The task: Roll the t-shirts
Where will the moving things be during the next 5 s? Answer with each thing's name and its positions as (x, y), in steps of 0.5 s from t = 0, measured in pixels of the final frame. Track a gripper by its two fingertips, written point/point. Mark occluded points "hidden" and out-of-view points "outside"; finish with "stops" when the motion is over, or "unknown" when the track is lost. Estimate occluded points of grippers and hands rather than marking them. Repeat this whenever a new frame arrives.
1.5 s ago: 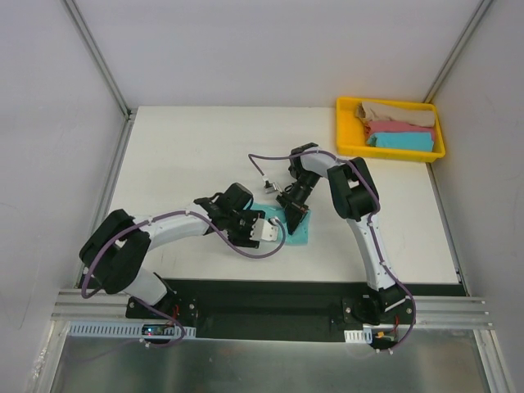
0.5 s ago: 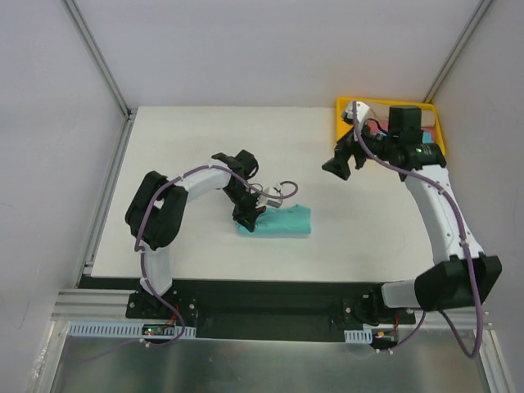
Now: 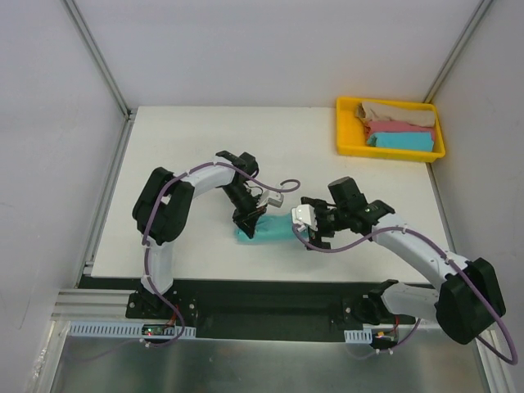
teal t-shirt: (273, 228) (273, 231) (273, 234) (274, 238) stops
robot's left gripper: (253, 235)/(253, 237) (255, 235)/(254, 236) (251, 235)/(251, 236) (252, 234)/(253, 234) (236, 204)/(240, 213) (251, 227)/(248, 245) (260, 234)/(256, 251) (262, 237)/(261, 240) (264, 241)/(263, 244) stops
robot's right gripper: (305, 245)/(301, 216) (299, 245)/(294, 220) (295, 233)/(294, 228) (300, 242)/(299, 239) (300, 243)/(301, 241) (300, 244)/(302, 242) (300, 243)/(301, 242) (296, 242)/(302, 238) (349, 144)/(371, 128) (320, 240)/(325, 213) (307, 257)/(304, 229)

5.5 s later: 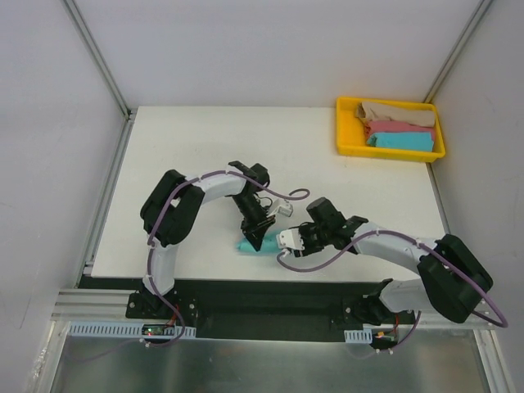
teal t-shirt: (275, 242) (274, 243) (276, 246) (278, 247) (280, 247) (283, 245) (284, 241) stops
robot's left gripper: (259, 247)/(259, 249) (254, 243)/(254, 244) (240, 228)/(243, 232) (242, 225)/(249, 232) (246, 229)/(254, 235) (247, 229)/(255, 234) (236, 220)/(248, 234) (248, 231)/(260, 236) (261, 240)/(262, 240) stops
robot's right gripper: (299, 247)/(296, 238) (298, 244)/(296, 240) (301, 251)/(301, 248) (303, 252)/(303, 250) (304, 250)/(305, 249) (307, 249)/(309, 247) (308, 245)/(310, 244) (307, 245)/(309, 244) (303, 230)/(314, 222) (308, 217)/(314, 204) (295, 214)/(306, 197)

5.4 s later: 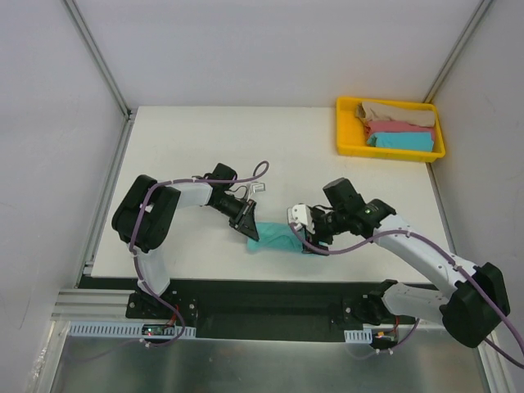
teal t-shirt: (286, 239) (286, 240) (287, 242) (287, 242) (287, 242) (287, 243) (288, 239) (298, 206) (339, 130) (350, 116) (352, 115)
robot's left gripper: (259, 237)/(260, 238) (259, 238)/(260, 239) (259, 238)/(260, 238) (259, 238)/(260, 238) (259, 238)/(260, 238) (259, 238)/(260, 238) (258, 236)/(259, 237) (234, 165)/(246, 173) (222, 163)/(238, 173) (218, 178)/(235, 186) (219, 183)/(236, 191)
robot's right gripper: (302, 252)/(299, 228) (308, 255)/(304, 244) (319, 265)/(315, 260) (322, 244)/(315, 224) (291, 236)/(290, 219) (282, 248)/(285, 230) (284, 247)/(284, 244) (294, 218)/(295, 215) (339, 124)/(343, 123) (354, 112)/(358, 111) (358, 112)/(362, 111)

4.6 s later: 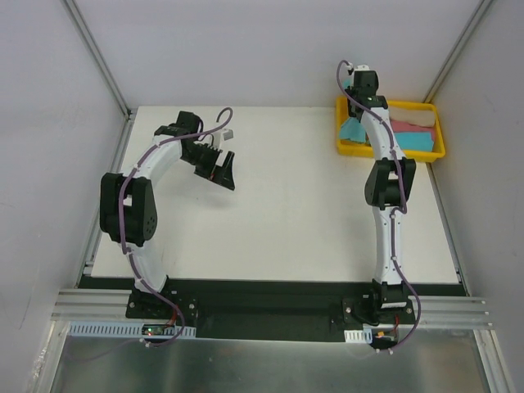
teal t-shirt: (351, 115) (352, 117) (353, 123) (353, 127) stops
robot's left gripper: (218, 180)/(235, 188) (222, 186)/(239, 194) (225, 188)/(241, 196) (227, 186)/(243, 194) (227, 186)/(243, 194) (230, 187)/(246, 195) (234, 189)/(250, 198) (230, 195)/(246, 204) stops
robot's right gripper: (356, 110)/(360, 110) (356, 117)/(360, 116) (353, 129)/(357, 128) (353, 129)/(355, 129) (355, 132)/(358, 132) (347, 134)/(363, 133) (353, 109)/(362, 108) (343, 125)/(344, 125) (339, 119)/(344, 119) (363, 104)/(364, 104) (364, 138)/(364, 138)

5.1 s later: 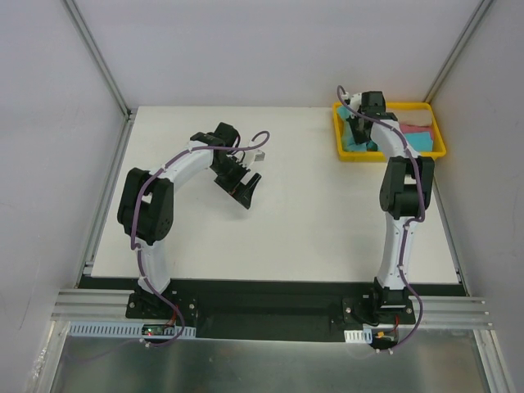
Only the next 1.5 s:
robot's left gripper: (234, 193)/(250, 207) (234, 193)/(250, 207) (237, 175)/(254, 190) (233, 185)/(249, 199)
robot's right gripper: (359, 140)/(359, 140) (349, 143)/(351, 142) (354, 137)/(362, 134) (347, 166)/(347, 166)

